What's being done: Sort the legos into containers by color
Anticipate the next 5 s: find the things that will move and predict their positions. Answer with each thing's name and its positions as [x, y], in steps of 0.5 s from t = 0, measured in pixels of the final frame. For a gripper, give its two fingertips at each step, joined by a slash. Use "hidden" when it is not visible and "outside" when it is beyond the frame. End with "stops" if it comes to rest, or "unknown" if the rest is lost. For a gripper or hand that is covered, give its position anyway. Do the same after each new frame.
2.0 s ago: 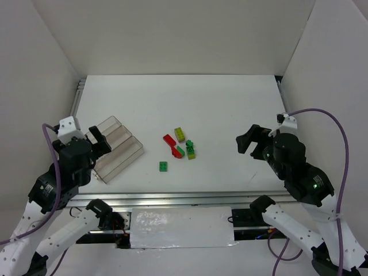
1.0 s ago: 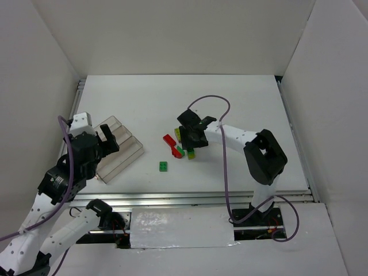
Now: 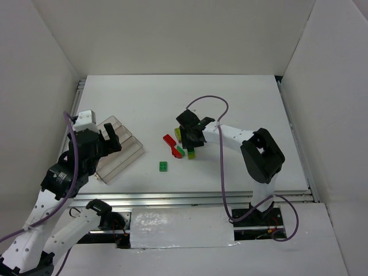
small lime brick: [191, 155] [193, 156] [181, 147] [174, 152] [167, 152] [155, 144] hidden [115, 137] [117, 140] [119, 142] [125, 142]
small green brick: [191, 150] [192, 151] [185, 144] [180, 149] [180, 146] [191, 135] [179, 143] [177, 146] hidden hidden hidden
robot's left gripper: [95, 141]/[117, 136] [95, 141]/[118, 136] [149, 137]/[162, 143] [170, 147]/[172, 162] [174, 151]/[175, 157] [149, 135]/[155, 137] [106, 131]/[112, 126] [107, 135]/[113, 129] [100, 139]/[114, 127] [66, 133]/[84, 116] [75, 143]/[95, 130]
robot's right gripper: [186, 147]/[195, 146] [189, 150]/[195, 149] [182, 141]/[187, 139] [177, 147]/[177, 143] [172, 150]/[171, 145] [191, 132]/[193, 129] [175, 138]/[179, 136] [173, 143]/[177, 141] [153, 141]/[158, 139] [123, 150]/[130, 147] [132, 151]/[149, 144]

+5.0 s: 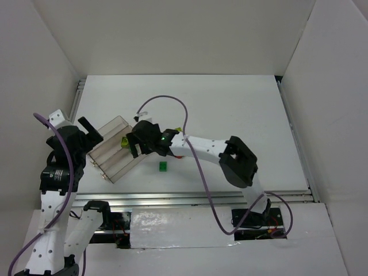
green square brick: [163, 166] [163, 166] [163, 166] hidden hidden [133, 158] [136, 156] stops
small green brick: hidden hidden [189, 144] [189, 144] [189, 144] [189, 144] [189, 144] hidden [190, 144] hidden [125, 167]
robot's right gripper: [135, 151]/[153, 144] [156, 158]/[175, 155] [156, 165]/[169, 164] [161, 168]/[168, 167] [123, 155]/[130, 152] [121, 153]/[136, 146] [179, 140]/[193, 136] [187, 147]/[198, 144] [190, 143]/[194, 142] [145, 138]/[150, 136] [129, 146]/[141, 141]

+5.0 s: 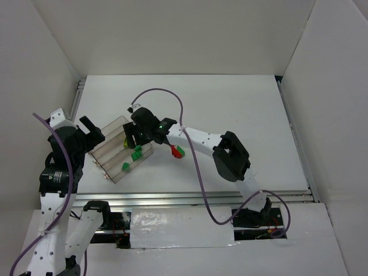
small green brick: [125, 167] [113, 174] stops
green square brick: [181, 151] [181, 151] hidden hidden [175, 151] [172, 152] [169, 153] [171, 156] [174, 152] [183, 138] [157, 140]
red rounded brick: [176, 152] [176, 152] hidden hidden [171, 152] [165, 153] [162, 153] [164, 157] [161, 151] [147, 131] [116, 123]
robot's left gripper: [78, 140]/[98, 129] [81, 139]/[101, 129] [87, 138]/[107, 129] [88, 138]/[108, 129] [133, 135]/[145, 135] [159, 143]/[162, 155] [163, 148]/[163, 153] [164, 150]/[164, 156] [163, 149]/[165, 154] [145, 127]/[151, 129] [87, 122]/[95, 116]
robot's right gripper: [129, 145]/[141, 140] [169, 152]/[181, 146] [175, 156]/[186, 150] [176, 153]/[181, 150] [170, 155]/[174, 151] [165, 161]/[166, 156] [162, 162]/[162, 157] [168, 156]/[168, 149] [167, 159]/[167, 148] [181, 137]/[184, 134] [131, 137]/[138, 135]

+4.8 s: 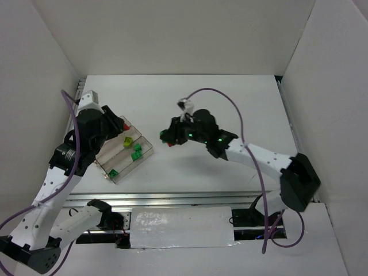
green square brick: [164, 136] [149, 145] [145, 148] stops
red rounded brick: [124, 126] [107, 119] [105, 115] [116, 122] [119, 131] [118, 133] [118, 133] [118, 133] [118, 133] [120, 129] [122, 126]
red rectangular brick: [169, 140] hidden [169, 140] [169, 140] [169, 140] [168, 140] [157, 133] [132, 123] [112, 121] [102, 138] [97, 149]
robot's left gripper: [114, 123]/[122, 120] [87, 117]/[94, 111] [94, 109]/[101, 104] [103, 119]/[113, 110] [100, 122]/[114, 109] [87, 130]/[104, 119] [85, 143]/[104, 134] [83, 144]/[103, 134] [81, 144]/[100, 134] [83, 143]/[102, 134] [90, 141]/[109, 134]
robot's right gripper: [160, 137]/[165, 135] [136, 144]/[142, 141] [134, 145]/[150, 138] [155, 129]/[172, 125] [156, 138]/[171, 133] [161, 142]/[173, 138] [165, 139]/[171, 137] [124, 121]/[129, 119] [109, 120]/[114, 121] [103, 120]/[117, 122] [158, 105]/[177, 104]

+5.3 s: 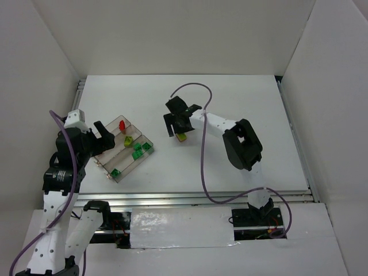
long lime brick: [181, 135] [179, 134] [172, 133] [168, 142] [163, 146] [163, 149] [163, 149] [163, 148] [166, 146] [174, 139] [187, 131]
red curved brick: hidden hidden [167, 137] [164, 146] [159, 150] [158, 152] [158, 151] [158, 151] [159, 148] [149, 137] [113, 117]
robot's left gripper: [93, 142]/[113, 135] [96, 140]/[115, 134] [137, 137]/[149, 139] [160, 139]/[163, 149] [161, 142]/[163, 146] [160, 144]/[161, 150] [160, 143]/[161, 149] [159, 139]/[162, 153] [160, 143]/[161, 150] [153, 132]/[157, 135] [106, 121]/[113, 116]
robot's right gripper: [173, 134]/[186, 130] [180, 139]/[186, 137] [168, 140]/[171, 138] [165, 151]/[164, 147] [159, 155]/[158, 151] [164, 152]/[163, 148] [163, 153]/[161, 149] [164, 152]/[162, 148] [165, 150]/[163, 146] [183, 137]/[182, 133] [184, 135]/[188, 133]

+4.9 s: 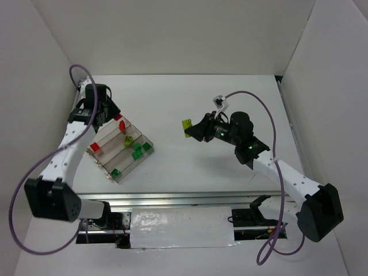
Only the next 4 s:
long lime brick: [187, 128] [183, 137] [176, 137] [134, 136] [122, 146] [118, 149] stops
red curved brick: [116, 116] [107, 124] [109, 137] stops
robot's left gripper: [110, 114]/[117, 109] [97, 121]/[102, 115] [95, 131]/[106, 118] [70, 116]/[88, 99] [75, 128]/[95, 116] [74, 129]/[95, 118] [72, 145]/[94, 135] [60, 160]/[84, 151] unknown
robot's right gripper: [186, 130]/[190, 129] [183, 140]/[187, 138] [176, 140]/[181, 138] [126, 139]/[132, 138] [113, 144]/[126, 144] [143, 140]/[163, 134] [242, 127]/[265, 127] [272, 143]/[290, 145] unknown

